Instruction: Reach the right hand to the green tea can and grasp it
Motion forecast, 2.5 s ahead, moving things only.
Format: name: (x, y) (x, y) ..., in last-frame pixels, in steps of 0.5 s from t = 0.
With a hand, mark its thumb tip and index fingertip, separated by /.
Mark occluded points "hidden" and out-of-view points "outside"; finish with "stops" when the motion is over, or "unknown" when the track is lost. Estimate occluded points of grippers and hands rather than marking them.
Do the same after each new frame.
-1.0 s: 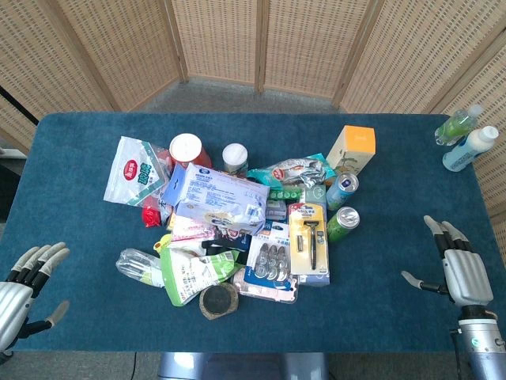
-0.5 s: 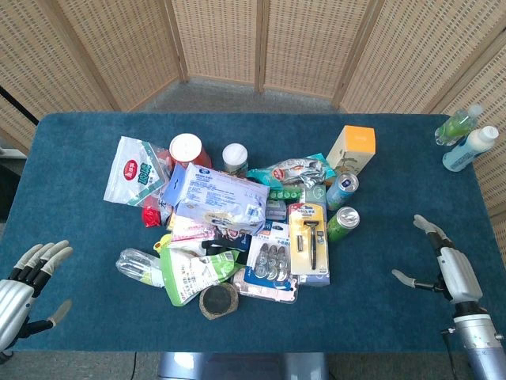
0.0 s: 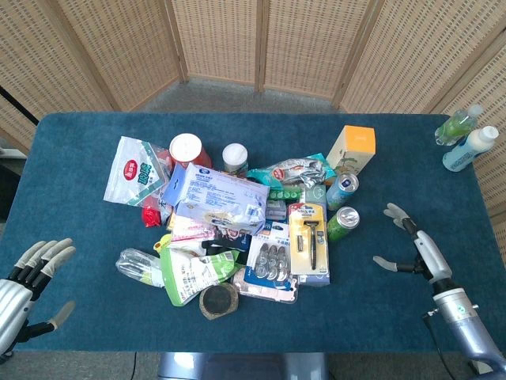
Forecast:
green tea can: (342, 225) (342, 225) (342, 225) (341, 225) (349, 226) (368, 228)
left robot hand: (73, 302)/(74, 249) (66, 310)/(66, 255) (57, 310)/(55, 256) (50, 311)/(47, 256) (43, 313)/(37, 259) (51, 312)/(48, 258)
right robot hand: (375, 258)/(389, 205) (362, 247)/(374, 196) (348, 247)/(357, 197) (340, 248)/(348, 197) (350, 236)/(353, 211) (370, 239)/(374, 212)

